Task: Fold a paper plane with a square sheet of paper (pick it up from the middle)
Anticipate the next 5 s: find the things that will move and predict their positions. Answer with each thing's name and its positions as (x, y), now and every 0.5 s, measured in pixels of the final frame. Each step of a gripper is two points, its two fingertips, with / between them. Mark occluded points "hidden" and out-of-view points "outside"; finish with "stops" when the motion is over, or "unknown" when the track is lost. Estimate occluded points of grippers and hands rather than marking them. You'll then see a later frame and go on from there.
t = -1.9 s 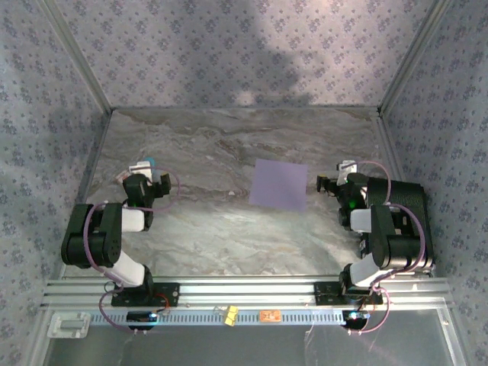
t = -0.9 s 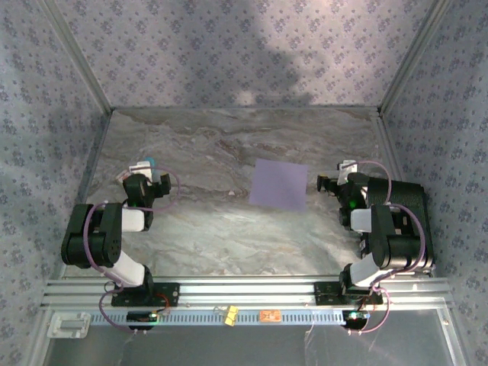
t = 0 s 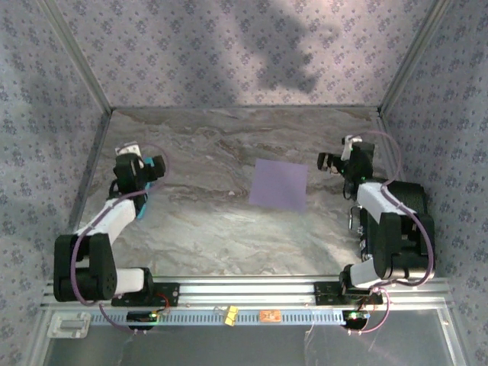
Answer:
purple square paper: (279, 185) (279, 185) (278, 186) (270, 194) (258, 206) (256, 209) (255, 210) (255, 210) (254, 210) (249, 210) (245, 210)
robot's left gripper: (129, 166)/(156, 159) (148, 181)/(167, 166) (147, 187)/(166, 172) (149, 193)/(167, 177) (166, 201)/(183, 187) (168, 209)/(186, 196) (169, 210)/(186, 196) (169, 208)/(186, 194) (171, 208)/(187, 192) (174, 208)/(190, 194) (197, 207)/(215, 199)
robot's right gripper: (324, 157)/(349, 159) (291, 172)/(309, 180) (279, 179)/(296, 187) (271, 195)/(288, 198) (255, 207)/(272, 209) (267, 208)/(284, 212) (285, 205)/(302, 211) (278, 204)/(293, 210) (262, 202)/(275, 207) (252, 202)/(265, 206) (263, 192)/(283, 198)

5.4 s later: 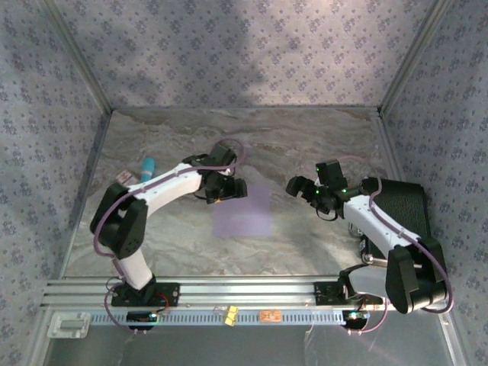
robot's left gripper: (222, 199)/(242, 195) (230, 203)/(251, 201) (228, 207)/(248, 208) (223, 206)/(247, 208) (215, 193)/(242, 194) (226, 201)/(250, 200) (227, 206)/(250, 206) (226, 208)/(250, 208) (227, 205)/(251, 206) (227, 209)/(251, 210) (227, 209)/(251, 210)
robot's right gripper: (290, 189)/(312, 201) (285, 194)/(306, 205) (287, 195)/(308, 206) (289, 196)/(311, 206) (290, 195)/(312, 204) (289, 198)/(312, 207) (288, 201)/(310, 210) (287, 203)/(309, 212) stops

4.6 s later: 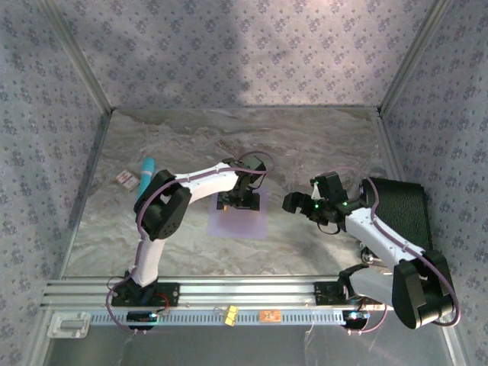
purple square paper: (239, 212) (239, 212) (238, 211) (238, 210) (244, 207) (250, 203) (252, 205) (254, 208) (254, 210) (251, 210) (249, 211)
robot's left gripper: (227, 209)/(251, 210) (227, 209)/(251, 210) (227, 209)/(250, 210) (229, 209)/(248, 209) (235, 207)/(246, 206) (244, 200)/(254, 199) (251, 198)/(260, 195) (250, 208)/(258, 204) (242, 211)/(253, 206) (238, 205)/(250, 202) (235, 207)/(249, 204)
robot's right gripper: (286, 205)/(308, 214) (286, 205)/(308, 213) (286, 204)/(308, 213) (286, 203)/(308, 212) (299, 195)/(322, 206) (305, 190)/(325, 200) (296, 187)/(313, 196) (284, 192)/(296, 199) (277, 197)/(289, 204) (275, 199)/(286, 205) (268, 202)/(275, 206)

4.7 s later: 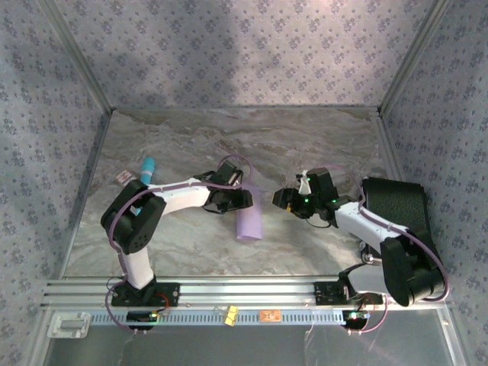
robot's right gripper: (273, 201)/(283, 207) (265, 203)/(269, 206) (257, 210)/(259, 211) (258, 213)/(258, 213) (258, 213)/(258, 213) (258, 212)/(258, 213) (272, 190)/(274, 191) (278, 204)/(281, 205) (279, 202)/(281, 204) (278, 206)/(280, 207) (277, 208)/(279, 209)

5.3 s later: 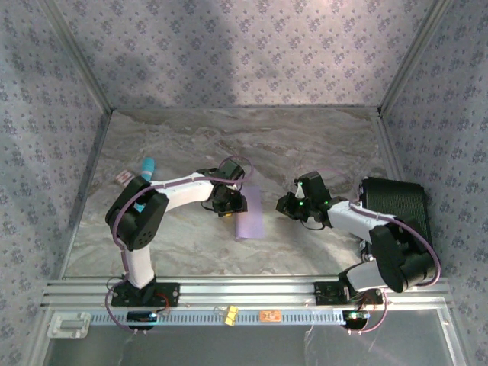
robot's left gripper: (232, 214)/(243, 211) (232, 214)/(243, 212) (232, 214)/(243, 212) (232, 214)/(243, 212) (232, 214)/(243, 212) (232, 214)/(243, 212) (232, 214)/(243, 212) (232, 214)/(243, 212) (232, 214)/(243, 212) (232, 214)/(243, 212) (233, 203)/(247, 199)
robot's right gripper: (277, 208)/(279, 209) (275, 208)/(277, 209) (273, 208)/(276, 209) (274, 207)/(276, 208) (276, 207)/(278, 208) (275, 206)/(278, 208) (275, 206)/(277, 207) (270, 207)/(271, 207) (259, 205)/(259, 205) (253, 211)/(253, 211) (259, 207)/(260, 207)

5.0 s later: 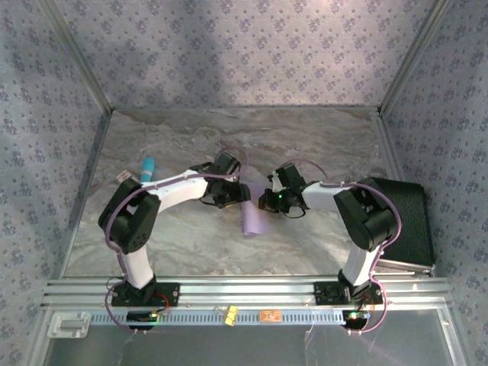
robot's left gripper: (233, 204)/(247, 200) (252, 188)/(253, 188) (256, 196)/(256, 196) (251, 206)/(251, 206) (249, 207)/(250, 207) (251, 211)/(252, 211) (248, 213)/(248, 213) (254, 213)/(254, 213) (251, 219)/(251, 219) (255, 220)/(255, 220) (253, 226)/(254, 226)

